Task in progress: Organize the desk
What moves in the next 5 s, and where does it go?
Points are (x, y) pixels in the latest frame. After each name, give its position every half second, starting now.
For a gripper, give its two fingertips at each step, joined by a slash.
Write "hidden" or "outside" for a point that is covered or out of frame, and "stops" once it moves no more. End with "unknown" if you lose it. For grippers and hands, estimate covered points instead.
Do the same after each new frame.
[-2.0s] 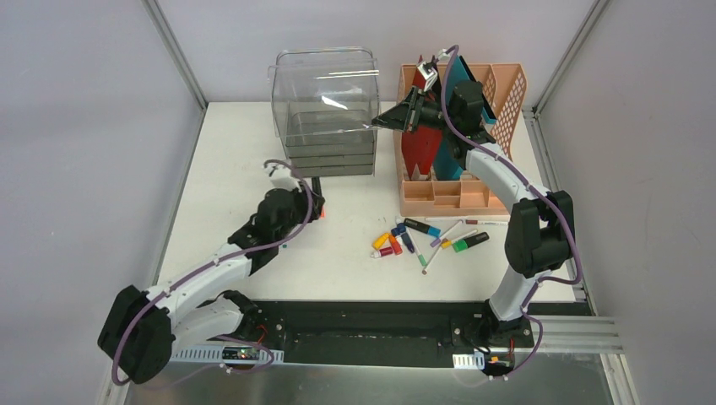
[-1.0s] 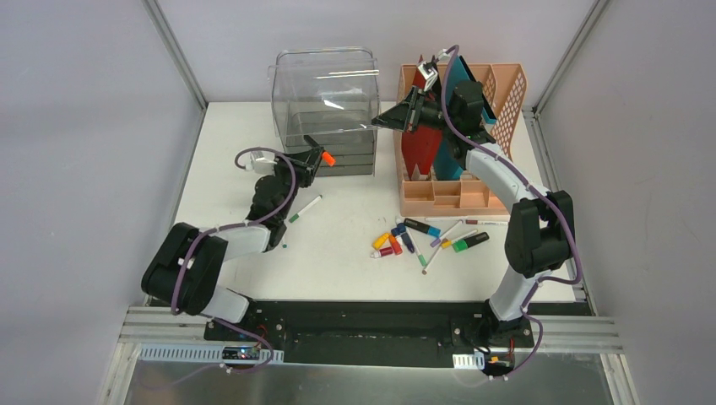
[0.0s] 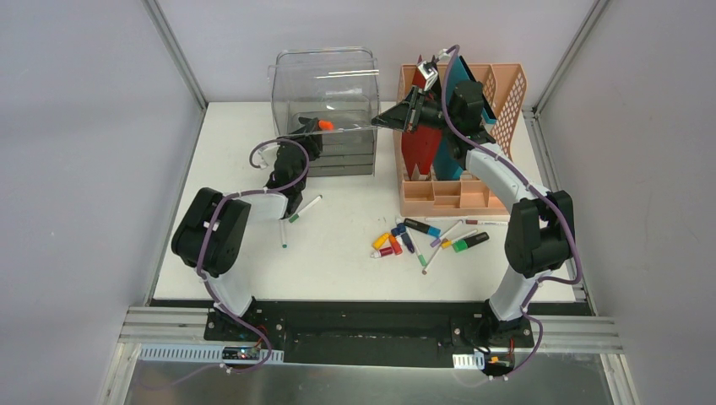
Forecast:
robot's left gripper: (319, 125)/(317, 120) (325, 126)/(317, 110) (329, 138)/(322, 122) (328, 161)/(326, 147) (327, 180)/(337, 180) (328, 196)/(343, 205) (293, 168)/(301, 160) (291, 150)/(287, 143) (286, 140)/(283, 134) (286, 130)/(284, 128) (284, 125)/(284, 125)

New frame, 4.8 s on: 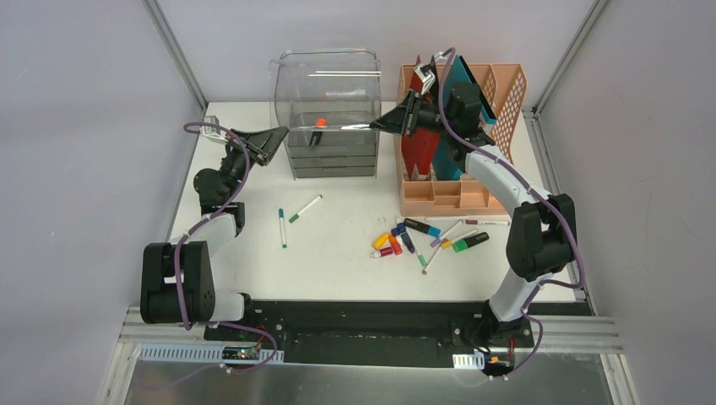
robot's right gripper: (371, 125)/(371, 125) (374, 142)/(382, 137) (406, 198)/(417, 172) (420, 237)/(427, 207) (430, 247)/(428, 222) (426, 239)/(425, 224) (426, 234)/(425, 223) (426, 231)/(426, 223) (426, 242)/(425, 227) (426, 235)/(426, 227) (427, 232)/(428, 224)

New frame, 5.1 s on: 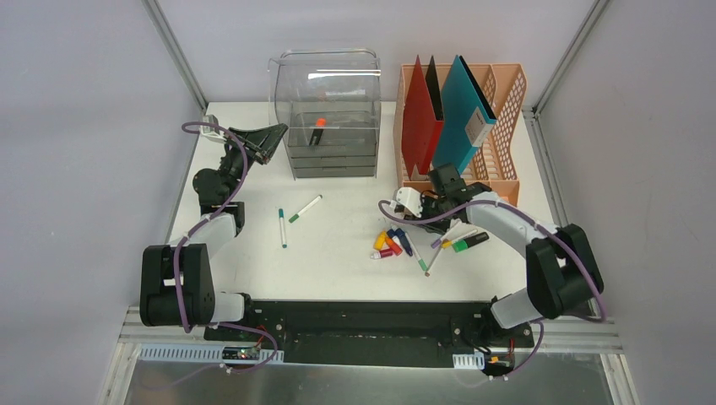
black highlighter with blue cap: (421, 222) hidden hidden (340, 143) (343, 137) stops
robot's right gripper: (427, 229)/(429, 222) (413, 214)/(415, 206) (359, 191)/(358, 183) (345, 154)/(344, 147) (349, 139)/(349, 132) (350, 133)/(350, 122) (342, 153)/(340, 126) (335, 178)/(332, 148) (358, 216)/(353, 181) (407, 234)/(407, 199) (437, 242)/(437, 209)

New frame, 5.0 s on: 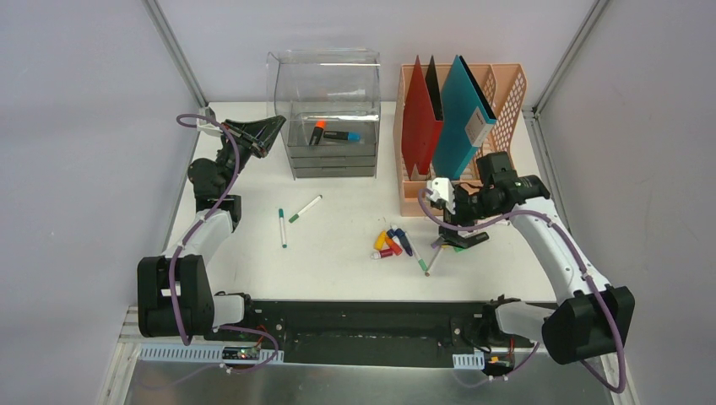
robot's right gripper: (437, 242)/(437, 209) (457, 254)/(455, 226) (471, 260)/(466, 236) (473, 260)/(469, 238) (472, 258)/(469, 237) (472, 262)/(469, 243) (473, 255)/(471, 247) (474, 257)/(473, 250) (457, 244)/(455, 236) (402, 222)/(399, 215) (361, 187)/(358, 179)

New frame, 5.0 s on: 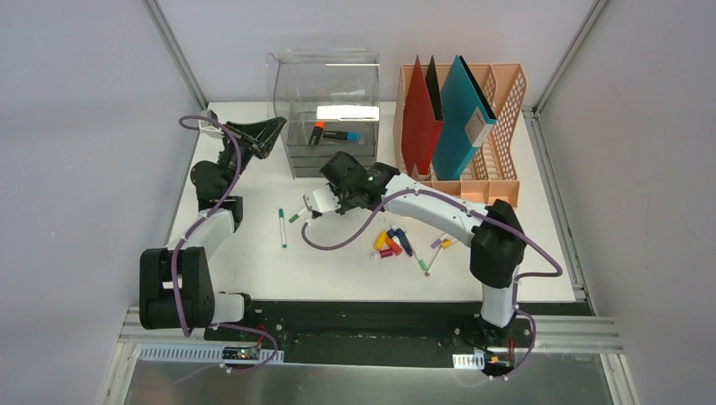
black highlighter with green cap: hidden (343, 153) (344, 127) (349, 141) stops
robot's right gripper: (362, 189)/(359, 182) (342, 157)/(340, 150) (342, 130)/(341, 119) (341, 139)/(338, 114) (323, 170)/(316, 146) (334, 189)/(329, 163) (355, 229)/(351, 199) (372, 208)/(375, 181) (378, 151)/(388, 136) (371, 129)/(383, 128) (366, 120)/(373, 121)

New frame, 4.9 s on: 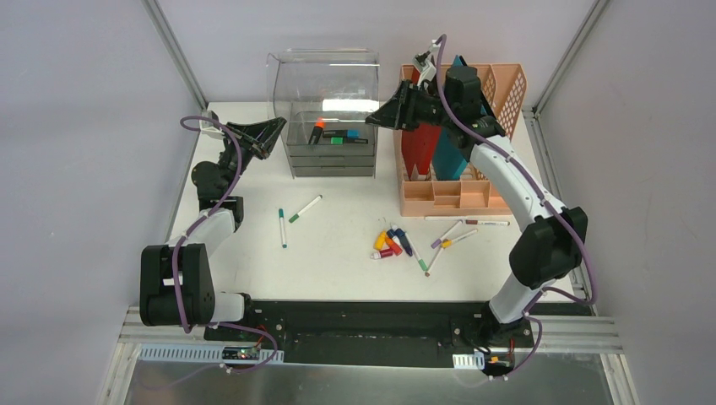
robot's left gripper: (282, 117)/(281, 117) (282, 117)/(281, 117) (289, 138)/(283, 127) (302, 185)/(311, 190) (352, 239)/(369, 254) (369, 235)/(386, 255) (369, 233)/(386, 253) (368, 232)/(383, 249) (400, 238)/(407, 245) (405, 236)/(412, 241) (388, 228)/(399, 239)
robot's right gripper: (366, 120)/(374, 121) (368, 117)/(369, 118) (369, 118)/(369, 118) (369, 122)/(369, 122) (372, 129)/(372, 129) (374, 128)/(374, 128) (375, 128)/(375, 128) (379, 130)/(379, 130) (382, 136)/(382, 136) (383, 142)/(383, 142) (385, 142)/(385, 142)

